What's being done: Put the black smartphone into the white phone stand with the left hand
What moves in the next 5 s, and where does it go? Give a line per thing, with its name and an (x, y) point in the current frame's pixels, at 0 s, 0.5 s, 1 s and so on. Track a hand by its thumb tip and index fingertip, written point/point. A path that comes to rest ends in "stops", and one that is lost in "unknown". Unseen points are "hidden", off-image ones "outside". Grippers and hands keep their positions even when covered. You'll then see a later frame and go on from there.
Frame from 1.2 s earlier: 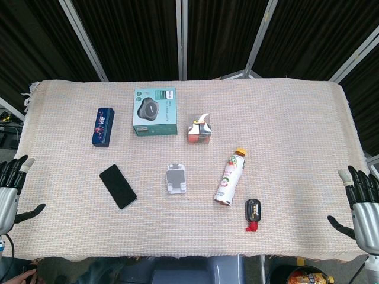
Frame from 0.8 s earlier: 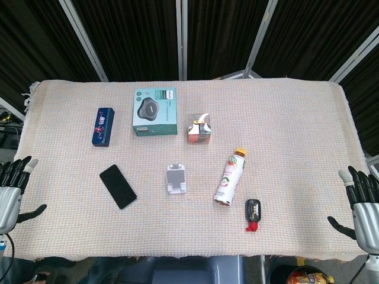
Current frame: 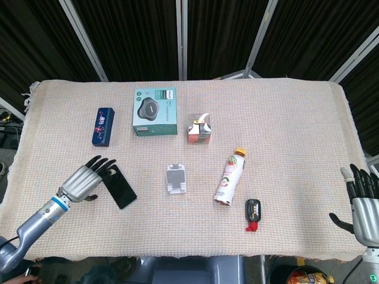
black smartphone: (118, 186) (118, 186) (118, 186) (117, 182) (126, 163) (166, 159) (172, 167) (172, 169) stops
left robot hand: (97, 196)/(115, 172) (111, 202)/(129, 181) (111, 201)/(131, 183) (111, 196)/(129, 180) (118, 168)/(137, 161) (156, 167)/(179, 161) (160, 173)/(181, 165) (161, 176)/(182, 167) (160, 175)/(181, 166) (161, 175)/(183, 167) (162, 175)/(184, 168)
right robot hand: (330, 214)/(342, 169) (332, 213)/(343, 167) (333, 213)/(345, 167) (333, 213)/(346, 167) (335, 212)/(350, 166) (343, 212)/(362, 166) (346, 212)/(367, 165) (347, 211)/(369, 165) stops
human hand: (37, 276)/(35, 282) (11, 267)/(21, 267) outside outside (21, 260)/(26, 264) (25, 264)/(29, 269) stops

